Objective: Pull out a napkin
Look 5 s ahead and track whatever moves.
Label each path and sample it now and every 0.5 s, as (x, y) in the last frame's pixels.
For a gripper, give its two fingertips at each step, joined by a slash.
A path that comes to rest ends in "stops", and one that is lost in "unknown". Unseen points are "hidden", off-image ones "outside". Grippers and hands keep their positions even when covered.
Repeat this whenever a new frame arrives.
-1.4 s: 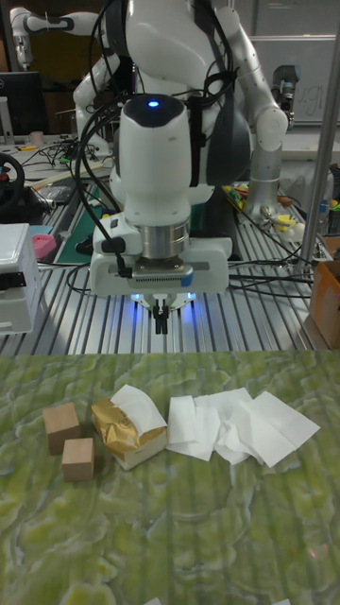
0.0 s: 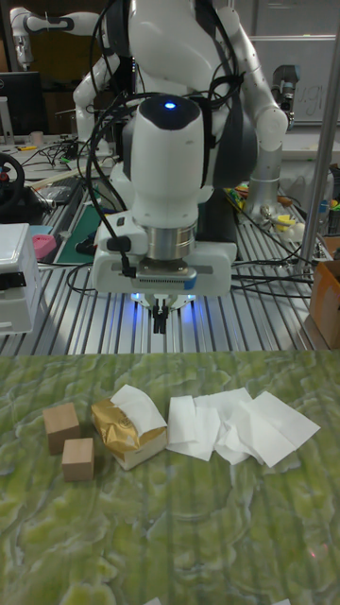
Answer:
robot gripper: (156, 332)/(163, 333) (153, 335)/(166, 336) (150, 339)/(170, 341) (146, 343)/(174, 346) (143, 347)/(179, 350) (139, 350)/(183, 355) (135, 354)/(187, 359) (133, 369)/(187, 373) (132, 390)/(183, 394) (130, 401)/(180, 403) (126, 411)/(176, 412)

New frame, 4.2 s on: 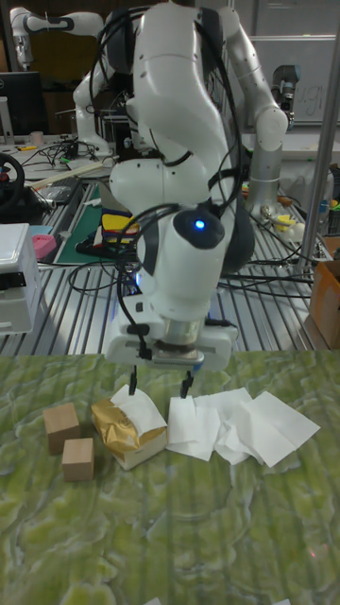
gold napkin pack: (130, 432) (130, 432) (130, 432) (130, 432) (130, 432) (131, 431) (132, 430) (136, 428) (147, 424) (155, 413) (162, 400)
white napkin: (139, 409) (139, 410) (140, 410) (139, 410) (137, 410) (136, 409) (136, 406) (138, 404) (144, 401) (154, 389) (165, 374)
robot gripper: (132, 394)/(183, 398) (128, 405)/(178, 407) (125, 415)/(174, 416) (129, 418)/(168, 417) (139, 418)/(159, 417) (146, 418)/(152, 418) (144, 409)/(151, 409) (143, 398)/(149, 398) (141, 379)/(147, 379) (150, 362)/(156, 363) (162, 346)/(168, 347)

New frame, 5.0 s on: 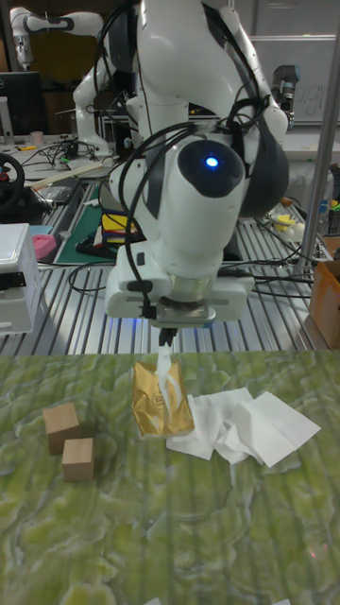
gold napkin pack: (162, 400) (152, 405) (151, 406) (163, 402) (175, 398) (166, 396) (153, 394) (146, 394) (149, 396) (154, 399) (162, 409)
white napkin: (165, 374) (155, 379) (152, 380) (159, 376) (166, 372) (162, 369) (156, 367) (152, 366) (150, 368) (152, 367) (163, 359)
robot gripper: (162, 346)/(168, 347) (154, 350)/(160, 351) (150, 350)/(157, 351) (154, 345)/(161, 346) (158, 340)/(165, 341) (157, 338)/(164, 338) (154, 336)/(161, 336) (150, 336)/(158, 336) (147, 338)/(154, 337) (147, 339)/(154, 338) (162, 336)/(169, 336)

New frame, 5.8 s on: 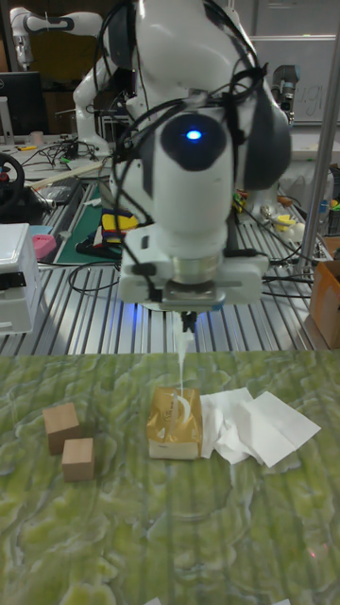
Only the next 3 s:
white napkin: (182, 346) (188, 363) (193, 381) (199, 398) (205, 416) (210, 433) (212, 440)
robot gripper: (185, 332)/(192, 332) (188, 331)/(204, 334) (190, 330)/(215, 335) (193, 329)/(227, 336) (195, 328)/(238, 337) (198, 327)/(249, 339) (199, 326)/(254, 339)

